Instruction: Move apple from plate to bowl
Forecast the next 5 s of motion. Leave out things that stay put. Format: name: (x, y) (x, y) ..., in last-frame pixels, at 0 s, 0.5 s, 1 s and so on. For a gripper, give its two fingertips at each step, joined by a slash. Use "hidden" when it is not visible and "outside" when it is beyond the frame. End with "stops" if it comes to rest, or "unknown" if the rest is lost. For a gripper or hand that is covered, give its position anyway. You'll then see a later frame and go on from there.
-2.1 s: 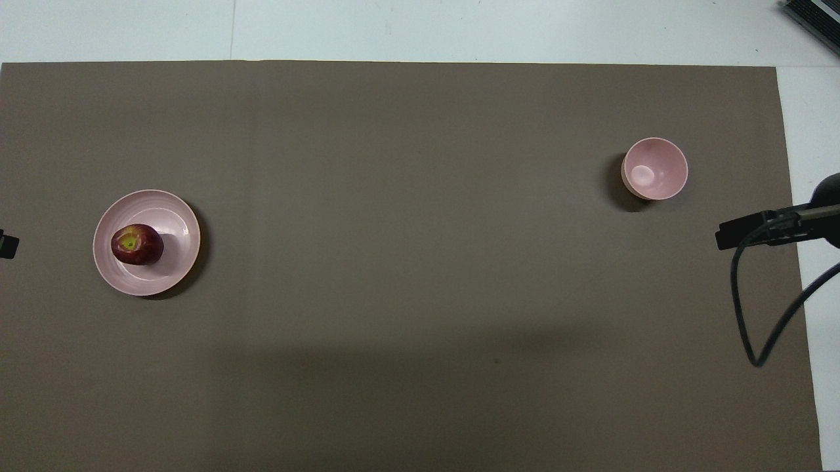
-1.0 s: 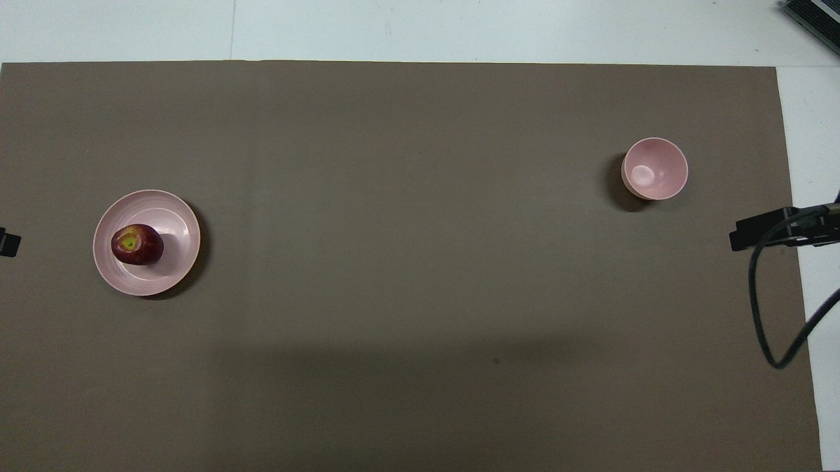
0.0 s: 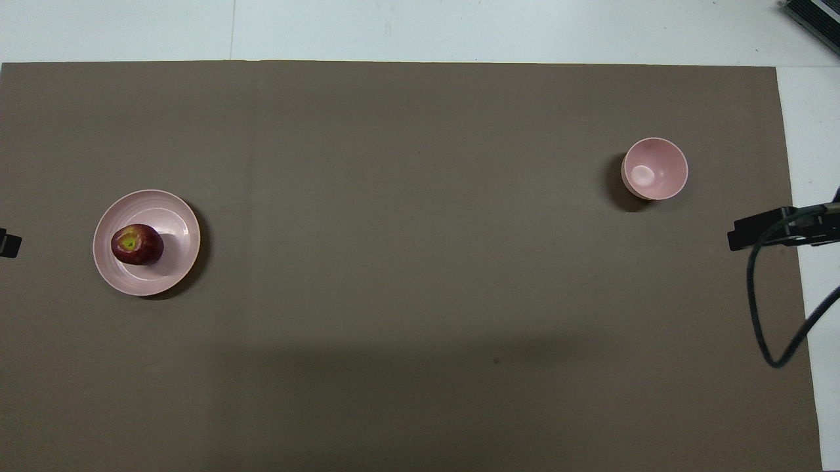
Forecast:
dark red apple: (136, 244) (136, 244) (136, 244) (136, 244) (136, 244) (136, 244) (136, 244) (137, 243) (138, 237) (158, 219) (227, 212)
left gripper: (21, 243)/(17, 253) (24, 243)/(20, 253) (28, 243)/(24, 253) (47, 242)/(43, 252) (92, 245)/(87, 252) (131, 253)/(126, 258) (154, 244)/(146, 251) (165, 239)/(153, 247) (164, 237)/(152, 242) (183, 219)/(172, 224) (248, 208)/(239, 217)
right gripper: (728, 240)/(756, 240) (727, 235)/(755, 235) (723, 232)/(752, 232) (708, 240)/(741, 240) (667, 240)/(711, 248) (609, 215)/(665, 251) (559, 187)/(606, 246) (502, 190)/(548, 254) (474, 202)/(514, 265) (454, 199)/(490, 264) (439, 195)/(472, 261)

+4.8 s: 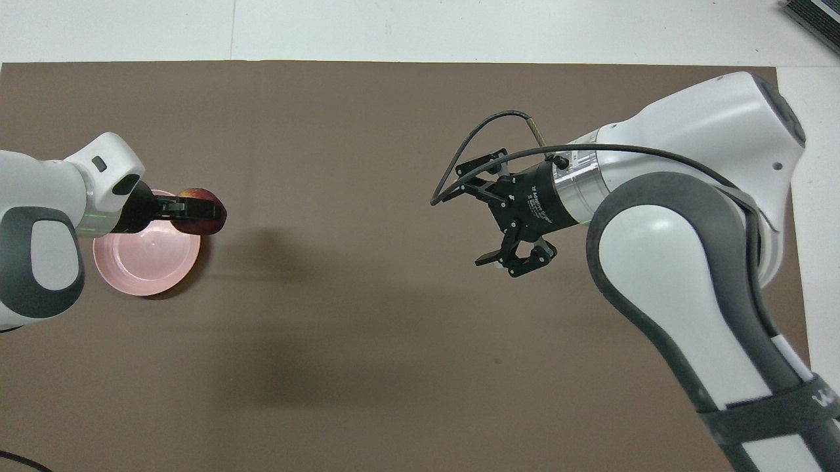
dark red apple: (198, 211) (286, 215) (339, 207) (375, 207) (392, 211) (399, 212) (399, 212) (401, 215) (425, 217) (486, 208) (558, 198)
left gripper: (220, 208)/(210, 216) (305, 208)/(297, 218) (352, 198)/(347, 211) (387, 197)/(383, 210) (404, 202)/(399, 215) (411, 205)/(405, 216) (411, 205)/(404, 216) (394, 206)/(381, 217) (322, 215)/(311, 220) (220, 208)/(211, 215) (146, 201)/(137, 211)
right gripper: (441, 197)/(476, 264) (436, 190)/(463, 257) (421, 180)/(441, 246) (405, 175)/(417, 239) (398, 180)/(407, 240) (395, 184)/(403, 240) (395, 184)/(403, 240) (396, 186)/(405, 240) (418, 192)/(429, 240) (477, 186)/(491, 228) (548, 180)/(561, 212)

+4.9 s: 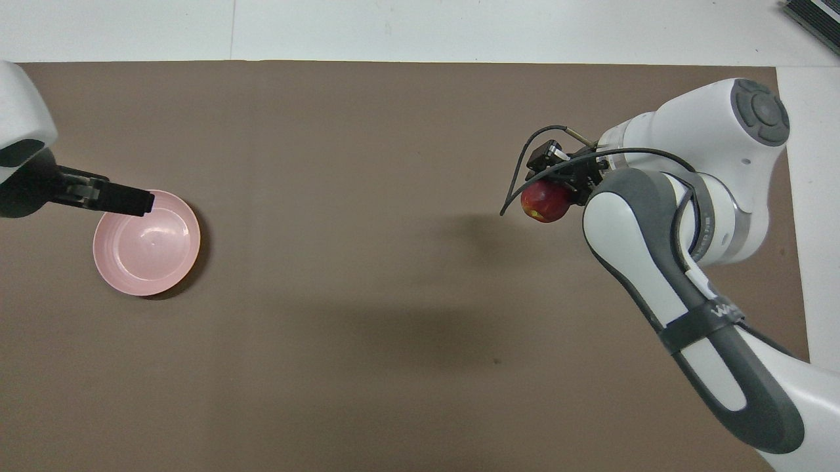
dark red apple: (546, 199) (610, 191) (673, 184) (656, 175) (648, 169) stops
left gripper: (154, 201)/(144, 210) (115, 205)/(107, 214) (78, 210)/(71, 219) (76, 213)/(71, 222) (68, 218)/(64, 228) (68, 223)/(63, 233) stops
right gripper: (537, 181)/(551, 214) (596, 174)/(606, 204) (655, 167)/(660, 194) (640, 161)/(645, 188) (639, 150)/(641, 180) (652, 150)/(656, 175) (676, 164)/(686, 176) (710, 196)/(729, 200) (720, 226)/(744, 226) (717, 231)/(743, 233) (721, 223)/(749, 225)

